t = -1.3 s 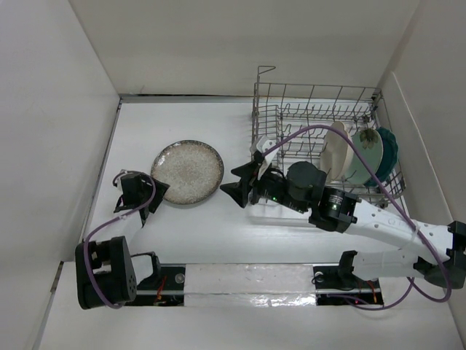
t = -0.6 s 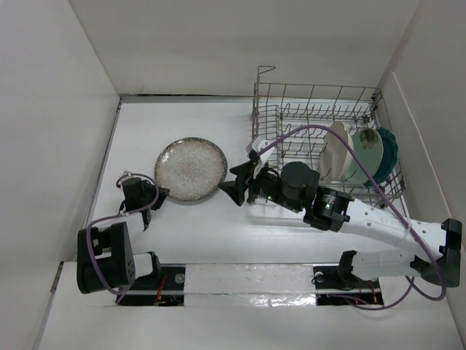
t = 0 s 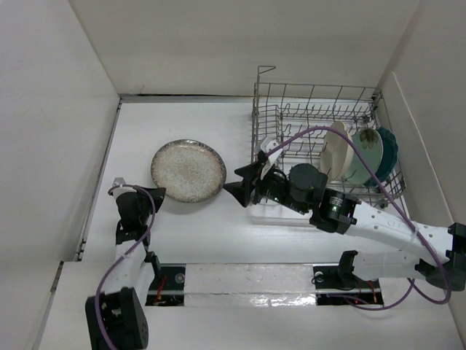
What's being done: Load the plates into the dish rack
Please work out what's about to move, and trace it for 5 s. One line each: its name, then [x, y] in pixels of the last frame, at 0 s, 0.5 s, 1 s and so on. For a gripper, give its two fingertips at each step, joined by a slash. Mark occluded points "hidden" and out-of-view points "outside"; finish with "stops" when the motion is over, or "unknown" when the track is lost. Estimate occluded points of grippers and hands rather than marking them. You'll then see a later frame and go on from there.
speckled beige plate with dark rim: [189, 171] [183, 175] [184, 180] [191, 186] [194, 190] [195, 192] [193, 191] [189, 191] [192, 204] [196, 211] [195, 214]
robot's left gripper: [162, 190]/[163, 188] [155, 189]/[157, 187] [152, 187]/[154, 185] [161, 191]/[163, 190] [161, 193]/[163, 191] [164, 194]/[166, 193] [164, 194]/[166, 192] [159, 194]/[162, 193] [152, 196]/[161, 191] [144, 186]/[159, 179] [146, 181]/[160, 176]
robot's right gripper: [224, 183]/[234, 170] [203, 197]/[214, 184] [210, 210]/[223, 205] [214, 220]/[224, 226] [215, 223]/[221, 234] [213, 216]/[217, 227] [203, 210]/[204, 219] [203, 208]/[203, 213] [207, 218]/[207, 221] [212, 222]/[213, 224] [217, 226]/[219, 227]

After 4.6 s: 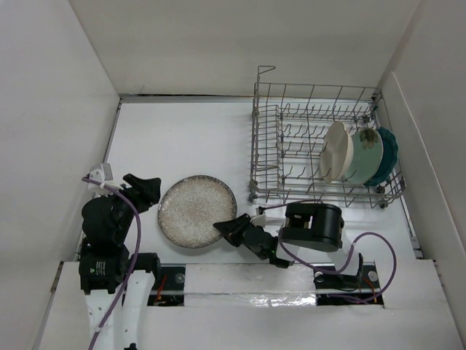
speckled beige plate with dark rim: [197, 211] [195, 215] [191, 210] [204, 179] [274, 120] [323, 99] [333, 121] [335, 131] [327, 144] [322, 148] [323, 147]
robot's left gripper: [144, 184]/[159, 178] [146, 180]/[160, 175] [148, 173]/[161, 169] [136, 153]/[150, 152] [146, 160]/[159, 158] [157, 165]/[169, 164] [158, 172]/[171, 170] [161, 173]/[173, 171] stops
robot's right gripper: [214, 223]/[215, 225] [217, 226]/[219, 227] [210, 221]/[212, 221] [215, 194]/[217, 195] [269, 136]/[271, 137] [341, 113]/[344, 115] [347, 134]/[350, 136] [351, 138]/[355, 139] [341, 149]/[345, 150] [330, 141]/[344, 144] [335, 124]/[360, 127]

